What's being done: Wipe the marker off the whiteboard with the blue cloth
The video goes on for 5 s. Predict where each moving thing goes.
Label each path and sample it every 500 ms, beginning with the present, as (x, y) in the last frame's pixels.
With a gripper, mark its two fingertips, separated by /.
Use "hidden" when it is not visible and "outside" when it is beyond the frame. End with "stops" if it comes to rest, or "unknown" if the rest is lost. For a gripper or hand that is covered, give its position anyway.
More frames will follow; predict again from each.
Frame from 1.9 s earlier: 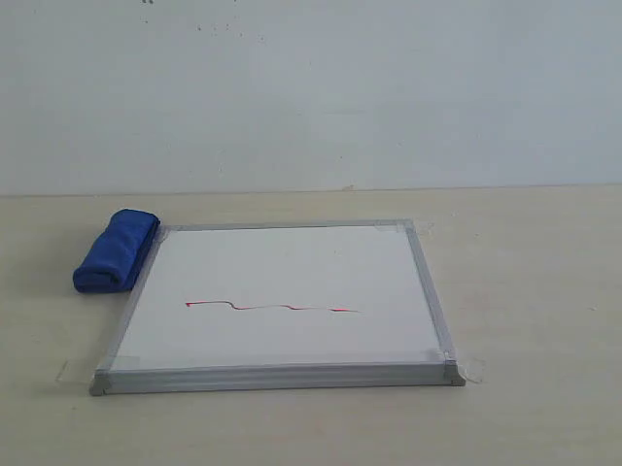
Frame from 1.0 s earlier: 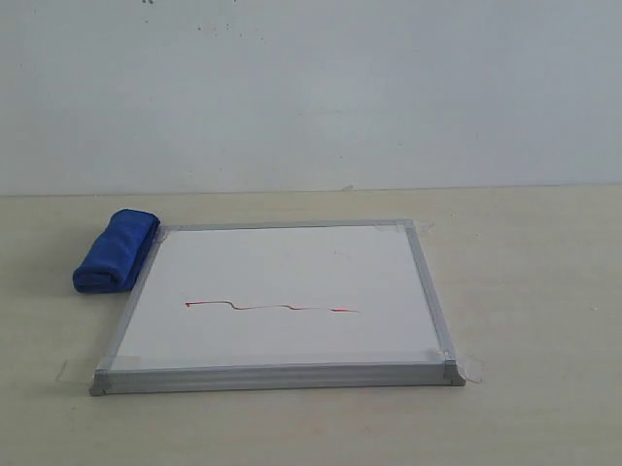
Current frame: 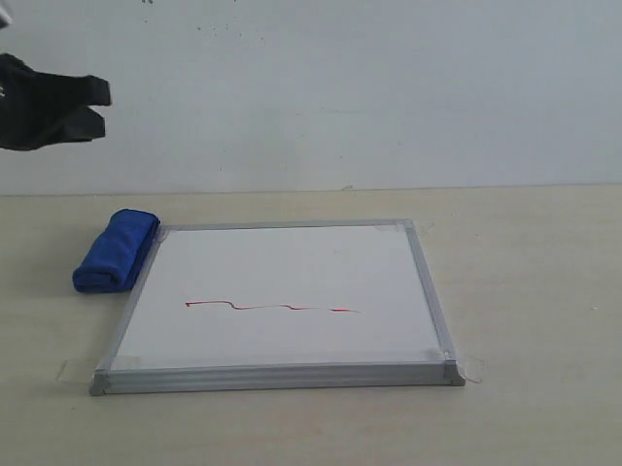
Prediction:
blue rolled cloth: (117, 251) (117, 251) (117, 251) (117, 251) (117, 250) (109, 249) (87, 252) (156, 268) (169, 290) (224, 299) (250, 303)
robot's left gripper: (98, 133)/(109, 130) (105, 172)/(157, 172) (91, 217)/(145, 223) (95, 244)/(147, 248) (107, 252)/(148, 254) (114, 247)/(133, 249) (71, 236)/(94, 237) (157, 263)/(178, 267) (171, 290)/(191, 294) (235, 297)/(253, 303) (214, 294)/(233, 300)

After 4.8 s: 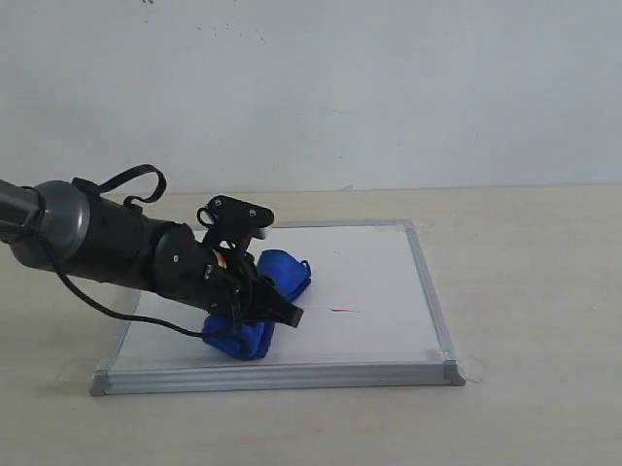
blue rolled cloth: (257, 305) (240, 301) (223, 297) (220, 296) (239, 301) (262, 306) (284, 311) (307, 315) (325, 314) (265, 294) (284, 302)
robot's left gripper: (260, 305)/(278, 313) (160, 285)/(179, 288) (266, 313)/(284, 321) (162, 286)/(181, 289) (281, 317)/(300, 325) (197, 293)/(216, 297) (325, 318)/(344, 326) (245, 291)/(263, 296) (341, 321)/(360, 329) (245, 291)/(263, 295) (311, 313)/(330, 320)

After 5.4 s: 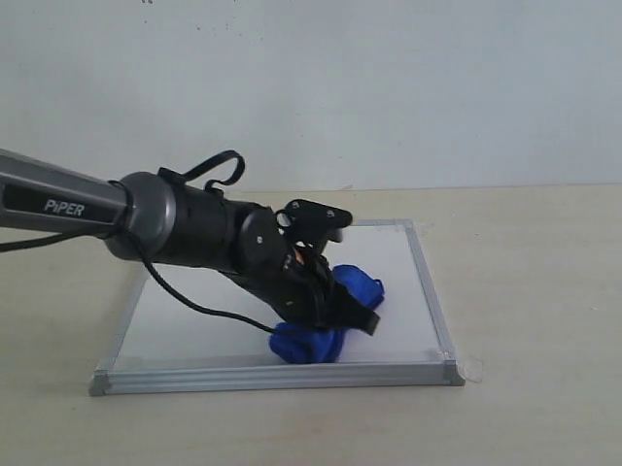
blue rolled cloth: (327, 316) (250, 288) (355, 317) (344, 313) (333, 310) (330, 308) (361, 311) (360, 307) (338, 300) (362, 309) (315, 295)
robot's left gripper: (329, 316)/(348, 324) (258, 291)/(276, 294) (361, 322)/(381, 330) (261, 292)/(279, 293) (337, 313)/(356, 318) (284, 295)/(302, 296) (381, 322)/(402, 329) (342, 298)/(361, 301) (356, 308)/(375, 313) (340, 301)/(358, 307) (337, 299)/(356, 304)

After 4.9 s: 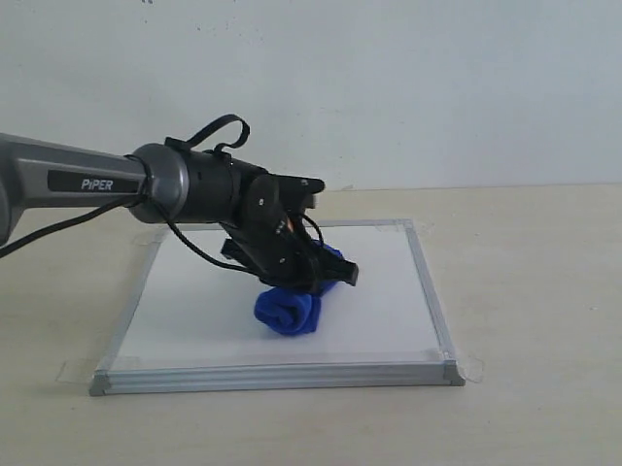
blue rolled cloth: (299, 289) (377, 316) (282, 293) (298, 296) (320, 301) (307, 300) (251, 291) (288, 304) (299, 266) (393, 239) (460, 258)
robot's left gripper: (304, 290)/(322, 294) (384, 320)/(403, 326) (286, 292)/(304, 298) (379, 318)/(398, 322) (315, 299)/(334, 306) (340, 307)/(358, 312) (244, 285)/(261, 291) (261, 300)/(279, 305) (304, 253)/(324, 254) (392, 233)/(413, 227) (468, 256)/(489, 245)

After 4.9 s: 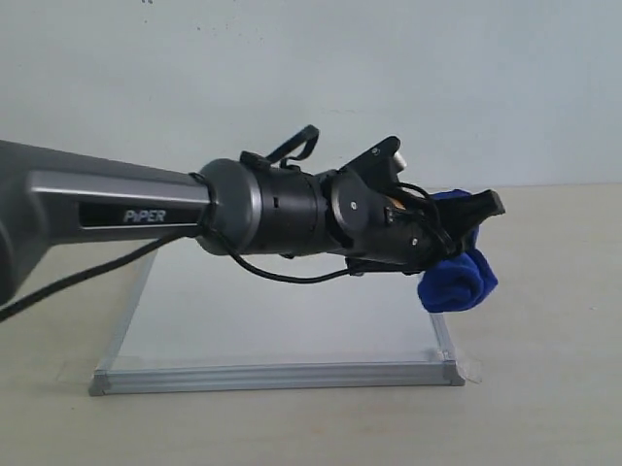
blue rolled cloth: (455, 254) (482, 273) (472, 286) (477, 294) (475, 299) (479, 305) (483, 308) stops
robot's left gripper: (454, 252)/(476, 242) (481, 271)/(500, 258) (474, 285)/(491, 273) (482, 291)/(500, 280) (477, 301)/(494, 289) (470, 305)/(500, 284) (479, 295)/(511, 274) (454, 291)/(490, 272) (393, 289)/(435, 281) (353, 313)/(397, 309) (353, 322)/(398, 319)

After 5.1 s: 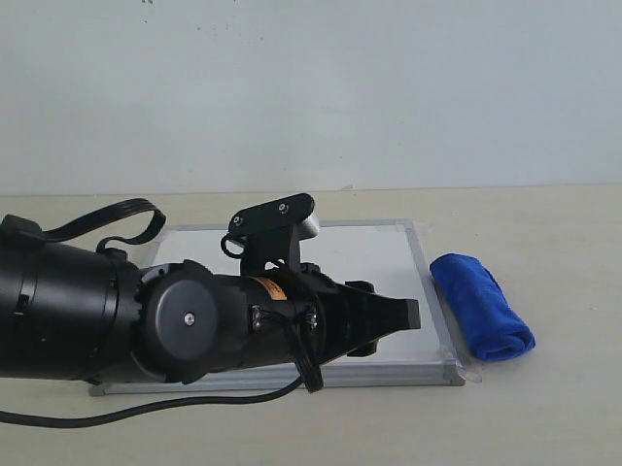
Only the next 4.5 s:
robot's left gripper: (353, 322)/(398, 319) (351, 303)/(396, 305) (345, 205)/(392, 218) outside outside outside outside outside outside outside

